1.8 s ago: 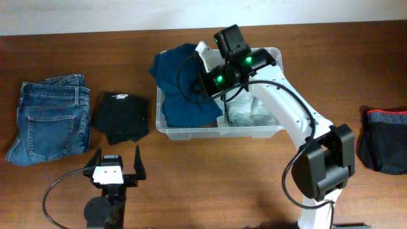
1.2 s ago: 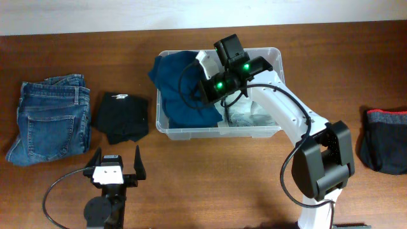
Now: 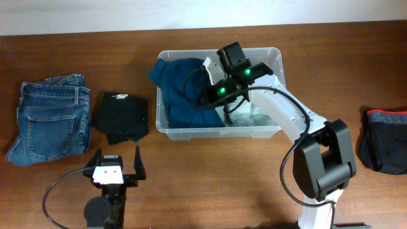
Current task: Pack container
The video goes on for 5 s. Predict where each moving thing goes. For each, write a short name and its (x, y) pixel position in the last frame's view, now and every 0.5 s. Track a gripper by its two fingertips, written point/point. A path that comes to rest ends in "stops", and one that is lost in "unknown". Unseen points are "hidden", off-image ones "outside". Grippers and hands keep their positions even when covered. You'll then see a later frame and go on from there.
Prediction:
teal folded shirt: (188, 93) (192, 95) (195, 96) (195, 96) (195, 96) (196, 99) (197, 103) (199, 106) (200, 105) (201, 103) (203, 100)
clear plastic bin: (221, 93) (221, 93) (221, 93) (221, 93) (221, 93) (223, 95) (224, 98) (225, 101) (227, 100) (229, 98) (230, 96)
pale folded jeans: (249, 97) (249, 97) (249, 97) (249, 97) (249, 97) (251, 99) (252, 101) (253, 104) (254, 103) (255, 101) (256, 100)
robot's right gripper: (198, 103)/(198, 103) (201, 107)/(201, 107) (197, 104)/(217, 99) (214, 69)/(215, 69) (208, 94)/(208, 94) (212, 100)/(212, 100) (221, 88)/(221, 88) (224, 92)/(224, 92) (211, 117)/(211, 117) (220, 124)/(221, 124) (218, 118)/(218, 117)

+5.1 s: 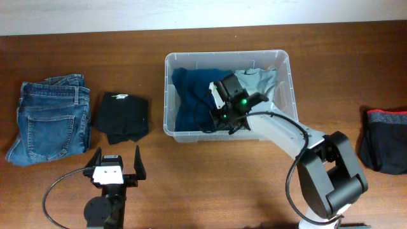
robot's right gripper: (218, 117)/(218, 117) (212, 82)/(212, 82) (208, 99)/(210, 99) (226, 77)/(231, 75) (364, 71)/(377, 78) (395, 122)/(406, 139) outside outside outside (385, 127)/(402, 153) (392, 123)/outside

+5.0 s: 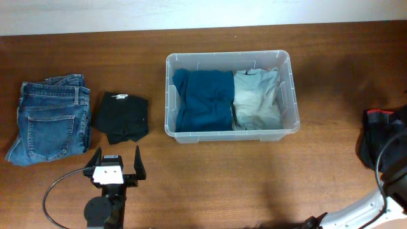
black shorts with red waistband: (388, 140) (388, 140) (388, 140) (388, 140) (386, 131) (367, 98) (308, 51) (266, 61) (245, 79) (233, 78) (237, 85)
robot's right gripper: (392, 123)/outside (401, 129)/outside (389, 135)/outside (395, 143)/(396, 144) (395, 132)/(395, 132) (377, 86)/(378, 86) (316, 33)/(316, 33) (268, 57)/(268, 57) (242, 78)/(242, 78) (232, 78)/(232, 78) (235, 82)/(236, 82)

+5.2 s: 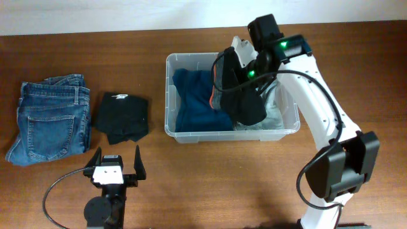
black shorts with red waistband: (238, 87) (245, 88) (252, 90) (256, 91) stops
robot's right gripper: (236, 86)/(236, 86) (259, 85)/(260, 85) (256, 89)/(271, 85) (258, 70)/(271, 67) (253, 73)/(253, 73) (250, 85)/(250, 85) (258, 72)/(258, 72) (261, 86)/(261, 86) (263, 102)/(264, 102) (306, 69)/(307, 69) (352, 84)/(388, 99)

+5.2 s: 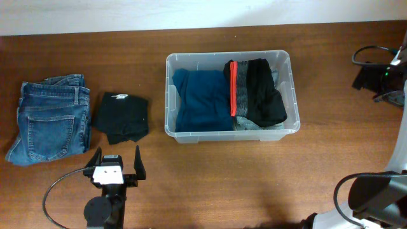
robot's left gripper: (101, 148)/(136, 147) (101, 148)/(136, 147) (104, 147)/(139, 148) (118, 146)/(152, 154) (116, 134)/(150, 139) (122, 123)/(153, 126) (119, 102)/(151, 104) (110, 86)/(142, 86) (107, 110)/(136, 107) (112, 119)/(139, 116) (112, 120)/(139, 117)

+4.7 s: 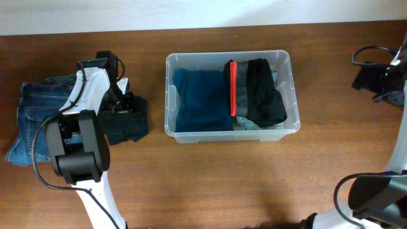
black garment with white logo: (122, 118) (122, 118) (121, 118) (119, 119) (122, 97) (152, 80) (198, 91) (208, 101) stops
robot's left gripper: (112, 119)/(138, 117) (112, 120)/(139, 118) (113, 120)/(134, 118) (119, 119)/(122, 119) (120, 104)/(125, 104) (158, 64)/(164, 64) (201, 84)/(206, 85) (203, 100)/(220, 103) (200, 90)/(214, 92) (209, 90)/(209, 90) (208, 99)/(208, 99)

